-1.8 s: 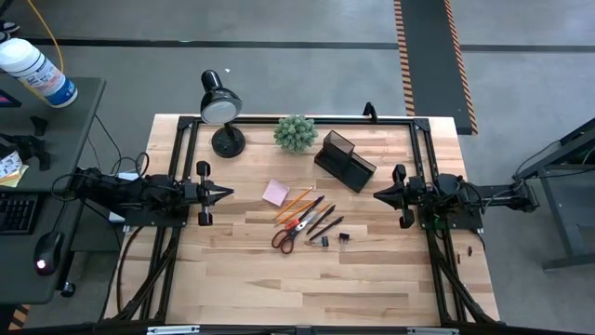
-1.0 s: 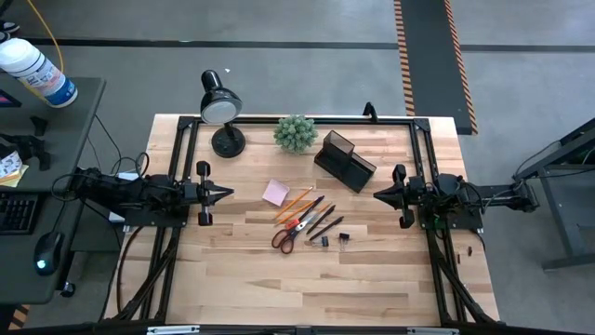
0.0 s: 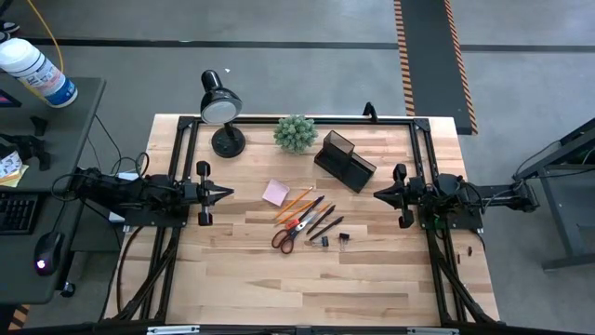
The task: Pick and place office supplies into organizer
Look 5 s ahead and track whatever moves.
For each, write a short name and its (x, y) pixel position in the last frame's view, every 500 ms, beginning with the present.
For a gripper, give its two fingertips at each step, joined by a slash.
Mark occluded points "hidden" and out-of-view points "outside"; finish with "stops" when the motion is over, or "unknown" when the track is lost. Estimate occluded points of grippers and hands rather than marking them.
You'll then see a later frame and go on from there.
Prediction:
robot's left gripper: (235, 191)/(235, 192) (235, 191)/(235, 192) (234, 187)/(234, 187) (234, 192)/(234, 192) (234, 193)/(234, 195) (234, 185)/(235, 195) (231, 175)/(233, 186) (231, 167)/(234, 178) (239, 167)/(241, 178) (243, 174)/(244, 184) (240, 180)/(241, 190)
robot's right gripper: (373, 195)/(373, 194) (373, 195)/(373, 194) (373, 195)/(373, 194) (373, 195)/(373, 194) (373, 194)/(373, 194) (374, 191)/(374, 191) (374, 187)/(375, 181) (375, 184)/(377, 170) (353, 185)/(355, 169) (325, 184)/(328, 169) (300, 185)/(304, 173)

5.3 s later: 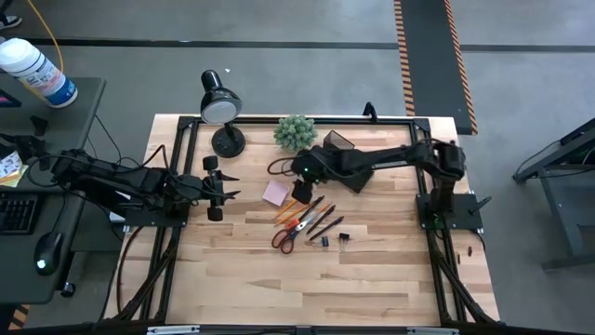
robot's left gripper: (239, 180)/(240, 190) (236, 181)/(237, 191) (236, 181)/(237, 191) (232, 182)/(233, 192) stops
robot's right gripper: (294, 182)/(299, 170) (289, 175)/(296, 166) (282, 183)/(288, 173) (277, 188)/(283, 178) (280, 187)/(283, 182) (282, 187)/(282, 187) (278, 185)/(278, 185) (278, 183)/(278, 183) (287, 175)/(287, 175) (320, 157)/(320, 157) (334, 142)/(334, 142)

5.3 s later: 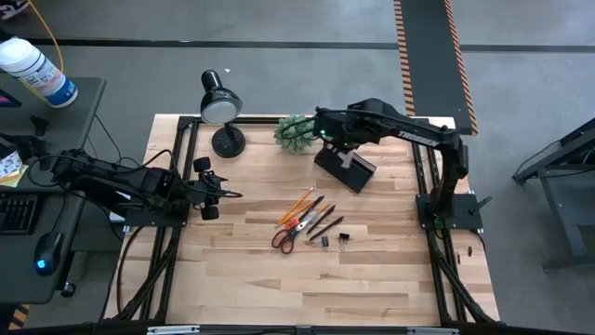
pink sticky note pad: (343, 157) (361, 166) (358, 170) stops
robot's left gripper: (228, 180)/(229, 190) (230, 180)/(232, 190) (233, 180)/(235, 189) (233, 179)/(235, 189) (248, 180)/(250, 190) (267, 184)/(268, 190) (274, 187)/(276, 191) (274, 187)/(276, 191) (274, 191)/(275, 195) (273, 194)/(273, 198) (271, 195)/(272, 199)
robot's right gripper: (343, 142)/(343, 142) (361, 150)/(361, 150) (361, 157)/(361, 157) (359, 156)/(359, 156) (358, 159)/(358, 159) (358, 159)/(358, 159) (358, 161)/(358, 161) (357, 161)/(358, 159) (351, 170)/(356, 165) (353, 198)/(356, 191) (358, 226)/(356, 218)

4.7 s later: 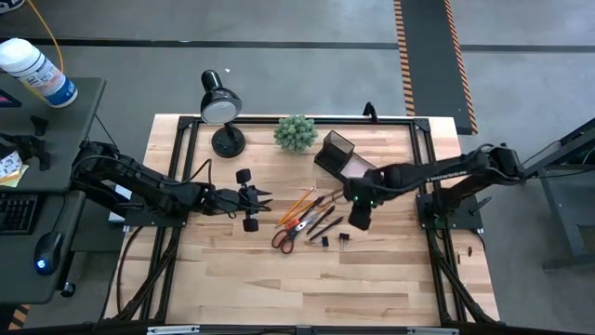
robot's right gripper: (353, 210)/(356, 203) (355, 236)/(350, 228) (353, 245)/(346, 240) (353, 245)/(345, 242) (350, 243)/(343, 241) (350, 245)/(344, 243) (349, 245)/(346, 244) (346, 243)/(346, 243) (338, 236)/(338, 236) (340, 200)/(340, 200) (326, 176)/(326, 176)

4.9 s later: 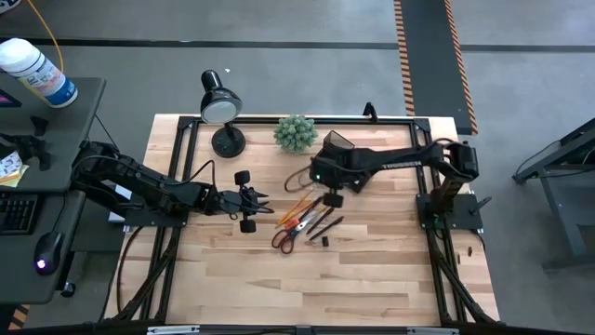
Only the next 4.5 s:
robot's left gripper: (268, 197)/(268, 201) (268, 197)/(268, 201) (268, 197)/(268, 201) (267, 197)/(267, 201) (266, 197)/(266, 202) (266, 197)/(266, 201) (267, 202)/(267, 206) (265, 216)/(265, 220) stops
robot's right gripper: (330, 180)/(330, 180) (328, 159)/(328, 159) (327, 157)/(327, 157) (326, 157)/(327, 156) (325, 159)/(327, 155) (325, 197)/(326, 193) (320, 232)/(319, 227) (321, 247)/(320, 242) stops

